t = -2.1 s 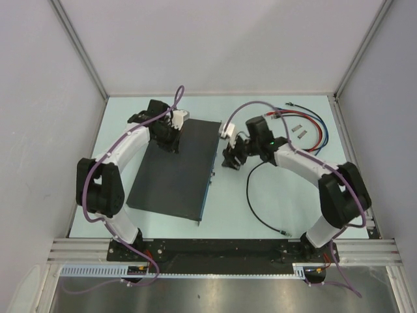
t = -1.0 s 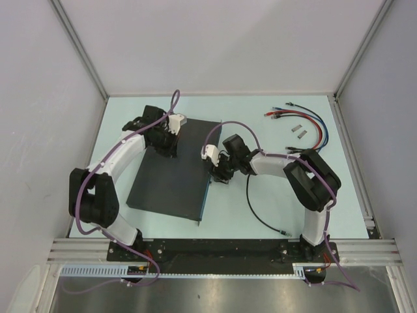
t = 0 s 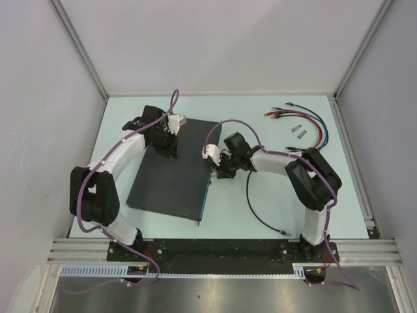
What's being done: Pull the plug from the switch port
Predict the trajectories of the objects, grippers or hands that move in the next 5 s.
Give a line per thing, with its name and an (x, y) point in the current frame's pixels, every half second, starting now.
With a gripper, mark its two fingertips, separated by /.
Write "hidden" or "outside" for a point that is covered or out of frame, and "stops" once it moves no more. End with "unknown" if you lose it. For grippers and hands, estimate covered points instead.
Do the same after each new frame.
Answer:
small silver plug module: (214, 174) (252, 148) hidden hidden hidden hidden (311, 138) stops
robot's left gripper: (177, 157)/(177, 157) (181, 159)/(181, 159) (183, 158)/(183, 158) (181, 158)/(181, 158) (180, 158)/(180, 158) (180, 164)/(180, 164) (182, 168)/(182, 168) stops
robot's right gripper: (219, 176)/(219, 176) (255, 159)/(255, 158) (299, 143)/(299, 143) (312, 141)/(312, 141) (275, 125)/(294, 129) (235, 166)/(245, 158) (218, 201)/(218, 187) (211, 197)/(211, 183) (213, 198)/(211, 183) (228, 202)/(221, 190) (216, 189)/(216, 176)

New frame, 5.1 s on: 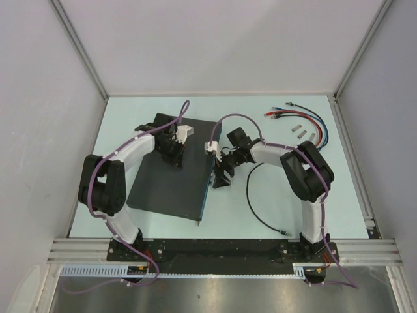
robot's right gripper: (213, 188)/(213, 174) (211, 192)/(211, 179) (212, 189)/(214, 180) (208, 191)/(210, 182) (213, 193)/(211, 185) (225, 197)/(225, 192) (214, 186)/(217, 177) (208, 188)/(211, 178) (212, 185)/(212, 184) (247, 173)/(247, 173) (296, 145)/(297, 145)

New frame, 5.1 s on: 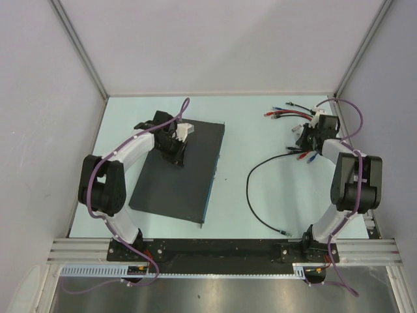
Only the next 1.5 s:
robot's left gripper: (182, 165)/(183, 166) (181, 165)/(182, 165) (175, 163)/(184, 168) (162, 138)/(181, 147)
robot's right gripper: (298, 143)/(298, 143) (281, 123)/(294, 126) (277, 125)/(297, 126) (276, 136)/(299, 135)

